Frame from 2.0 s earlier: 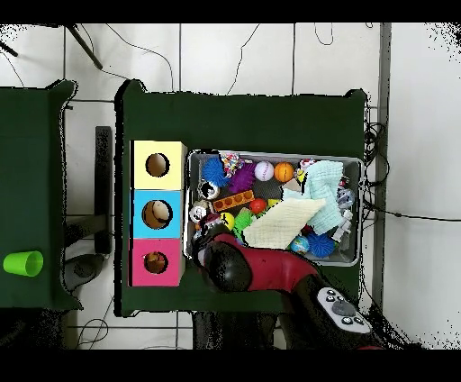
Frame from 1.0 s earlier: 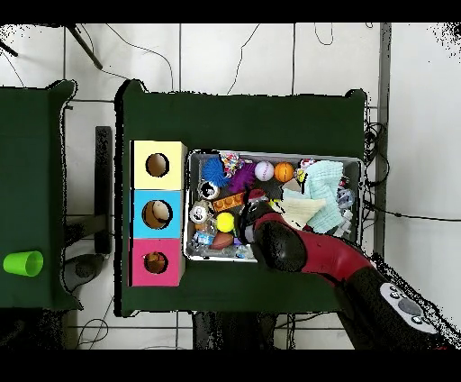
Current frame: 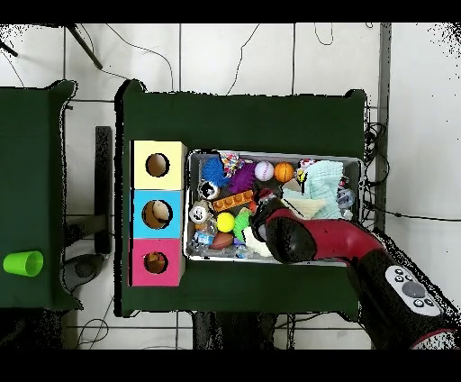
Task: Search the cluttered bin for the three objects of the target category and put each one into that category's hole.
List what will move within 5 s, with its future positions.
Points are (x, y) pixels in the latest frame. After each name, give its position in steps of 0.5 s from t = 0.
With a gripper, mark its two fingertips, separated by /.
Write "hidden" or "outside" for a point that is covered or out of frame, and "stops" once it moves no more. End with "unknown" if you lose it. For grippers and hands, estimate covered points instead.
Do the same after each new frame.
gripper: (261, 189)/(267, 200) (279, 194)/(284, 204) (298, 197)/(304, 208) (303, 199)/(310, 209) (296, 197)/(303, 207) (297, 196)/(304, 207) (300, 199)/(308, 209) (293, 182)/(304, 188) (281, 169)/(293, 174) (287, 167)/(298, 173) (287, 166)/(299, 172)

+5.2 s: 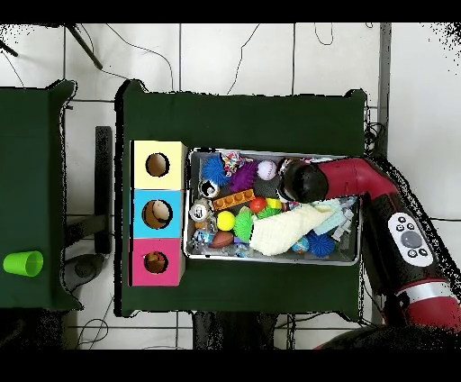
small orange basketball: (290, 168) hidden (290, 168) (290, 170) (298, 178) (316, 196) (317, 202) (292, 200) (289, 196) (300, 198) (302, 198)
gripper: (287, 166)/(299, 172) (288, 165)/(299, 171) (288, 165)/(300, 171) (287, 167)/(299, 173) (293, 176)/(305, 182) (312, 195)/(324, 202) (320, 204)/(332, 211) (288, 202)/(302, 208) (282, 197)/(296, 203) (299, 200)/(310, 206) (302, 201)/(312, 206)

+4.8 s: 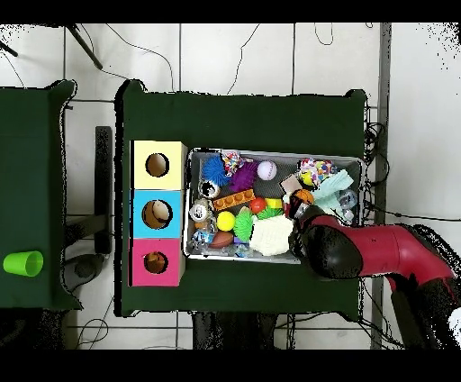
small orange basketball: (303, 198) (300, 197) (290, 195) (286, 195) (285, 195) (284, 195) (293, 193) (297, 194) (295, 193) (293, 193) (291, 191)
gripper: (302, 201)/(312, 206) (301, 201)/(312, 206) (290, 198)/(300, 203) (282, 197)/(293, 202) (282, 197)/(295, 202) (282, 197)/(295, 203) (285, 195)/(298, 202) (297, 195)/(307, 201) (296, 197)/(303, 201) (293, 196)/(301, 200) (287, 193)/(301, 200)

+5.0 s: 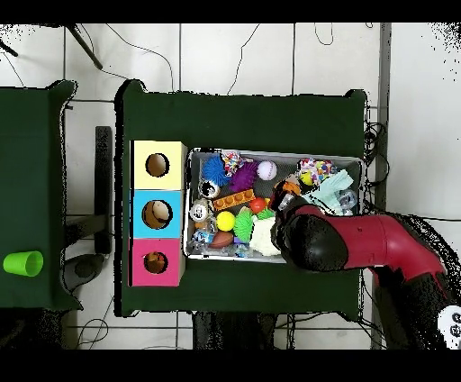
small orange basketball: (291, 191) (287, 190) (277, 190) (268, 190) (258, 191) (261, 193) (259, 196) (254, 200) (262, 198) (275, 196) (271, 198)
gripper: (287, 193)/(301, 200) (283, 192)/(297, 199) (280, 190)/(294, 198) (263, 190)/(278, 197) (254, 192)/(268, 198) (258, 194)/(272, 201) (257, 197)/(271, 203) (250, 201)/(263, 207) (256, 198)/(269, 206) (275, 197)/(287, 207) (264, 199)/(276, 208)

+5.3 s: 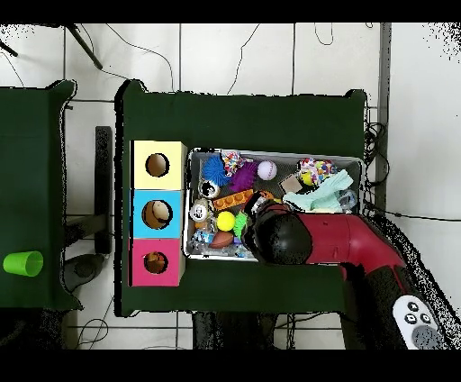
small orange basketball: (265, 200) (269, 200) (275, 202) (281, 204) (276, 203) (261, 200) (249, 203) (256, 231) (240, 234) (228, 221) (231, 213)
yellow ball: (225, 221) (225, 221) (225, 221) (225, 221) (225, 221) (225, 221) (225, 221) (225, 221) (225, 216) (224, 204) (224, 197)
long orange toy brick: (234, 200) (234, 200) (234, 200) (234, 200) (234, 200) (234, 200) (234, 200) (234, 200) (235, 198) (235, 192) (235, 189)
gripper: (265, 202)/(272, 207) (267, 203)/(274, 207) (273, 203)/(285, 212) (281, 205)/(292, 215) (281, 206)/(286, 210) (263, 202)/(268, 206) (249, 206)/(255, 209) (255, 234)/(261, 238) (238, 244)/(244, 245) (233, 218)/(239, 218) (233, 213)/(238, 213)

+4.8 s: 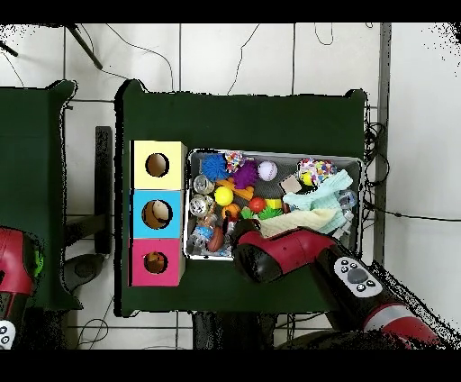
small orange basketball: (231, 212) (231, 214) (229, 223) (227, 228) hidden hidden hidden hidden hidden (232, 192) (228, 193)
yellow ball: (223, 196) (224, 198) (225, 205) (229, 210) (233, 209) hidden hidden hidden hidden hidden hidden
long orange toy brick: (235, 189) (235, 190) (234, 192) (234, 192) (234, 192) (234, 192) (228, 191) hidden (210, 211) stops
gripper: (233, 212)/(238, 213) (233, 215)/(239, 215) (230, 229)/(236, 230) (226, 232)/(232, 233) (220, 227)/(226, 228) (218, 214)/(232, 217) (215, 201)/(229, 204) (218, 190)/(229, 193) (228, 186)/(235, 189) (231, 191)/(245, 195) (227, 195)/(241, 197)

